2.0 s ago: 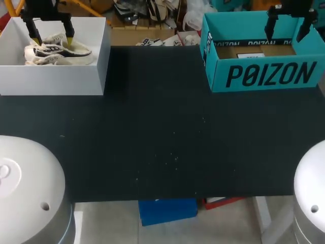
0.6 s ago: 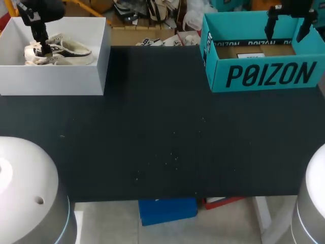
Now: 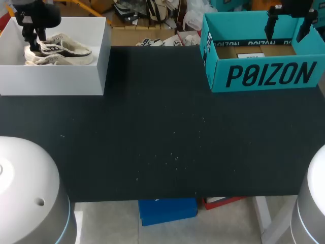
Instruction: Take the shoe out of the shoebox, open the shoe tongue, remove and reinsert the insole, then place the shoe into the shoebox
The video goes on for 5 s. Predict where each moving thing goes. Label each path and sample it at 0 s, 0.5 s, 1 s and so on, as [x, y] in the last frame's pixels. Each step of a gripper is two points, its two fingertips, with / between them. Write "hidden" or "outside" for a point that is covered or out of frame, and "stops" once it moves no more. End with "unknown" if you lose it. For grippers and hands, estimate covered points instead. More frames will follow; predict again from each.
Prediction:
black and white canvas sneaker: [54, 70] [54, 70] [54, 70] [54, 70] [54, 68] [54, 52] [53, 29] [93, 53] [130, 78] [146, 105] [152, 117]
robot's left gripper: [44, 40]/[41, 54] [47, 45]/[45, 54] [54, 49]/[52, 57] [62, 61]/[61, 68] [65, 68]/[65, 68] [59, 47]/[59, 48] [61, 22]/[61, 22] [102, 32]/[102, 33] [138, 71]/[138, 71] [154, 99]/[154, 100] [161, 113]/[161, 113]

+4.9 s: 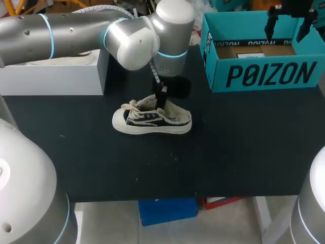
robot's left gripper: [160, 112]/[160, 112] [167, 102]/[163, 112] [151, 82]/[142, 100] [122, 78]/[112, 97] [119, 80]/[110, 100] [114, 91]/[106, 111] [111, 96]/[104, 117] stops
robot's right gripper: [270, 42]/[295, 41] [270, 42]/[295, 41] [269, 42]/[295, 41] [270, 42]/[295, 41] [270, 42]/[295, 41] [270, 42]/[295, 41] [255, 44]/[280, 40] [261, 54]/[277, 41] [261, 59]/[275, 44] [249, 80]/[252, 58] [244, 95]/[245, 73]

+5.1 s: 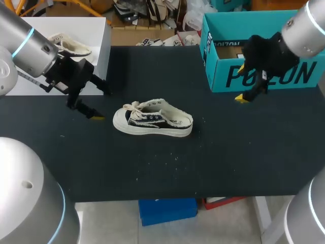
robot's left gripper: [111, 96]/[104, 117] [111, 96]/[104, 117] [111, 96]/[104, 117] [111, 96]/[104, 117] [111, 96]/[104, 117] [111, 96]/[104, 117] [111, 96]/[104, 117] [111, 96]/[104, 117] [111, 96]/[104, 117] [111, 96]/[104, 117] [125, 100]/[129, 117]
robot's right gripper: [237, 99]/[239, 77] [220, 113]/[222, 89] [213, 115]/[215, 92] [200, 122]/[203, 100] [191, 126]/[194, 105] [185, 127]/[188, 107] [181, 128]/[184, 108] [179, 133]/[183, 113] [177, 134]/[181, 115] [177, 133]/[179, 118] [177, 133]/[179, 118]

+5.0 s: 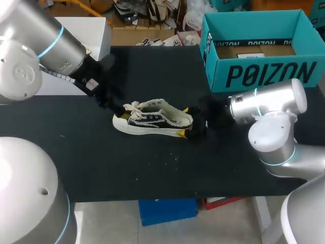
robot's left gripper: [125, 100]/[129, 117] [124, 99]/[131, 115] [123, 105]/[140, 114] [125, 104]/[149, 107] [135, 101]/[161, 108] [143, 104]/[166, 113] [146, 109]/[167, 118] [153, 112]/[160, 115] [154, 105]/[155, 105] [146, 99]/[147, 100] [131, 99]/[131, 99]

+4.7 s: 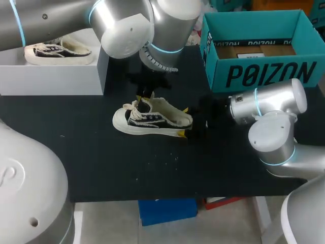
robot's left gripper: [141, 99]/[141, 99] [125, 101]/[125, 101] [115, 108]/[117, 109] [100, 106]/[121, 110] [108, 94]/[132, 103] [135, 94]/[143, 101] [142, 97]/[142, 97] [152, 101]/[152, 101] [155, 110]/[155, 110] [159, 115]/[159, 115] [159, 115]/[159, 115]

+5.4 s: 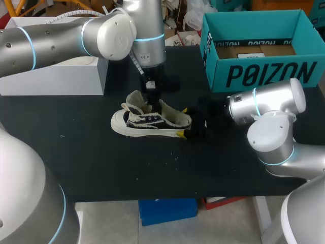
robot's left gripper: [159, 121]/[159, 121] [161, 130]/[161, 130] [162, 131]/[162, 132] [159, 126]/[159, 133] [156, 126]/[156, 133] [153, 122]/[154, 130] [151, 120]/[152, 127] [153, 125]/[153, 126] [155, 124]/[155, 124] [159, 120]/[159, 120] [162, 118]/[162, 118]

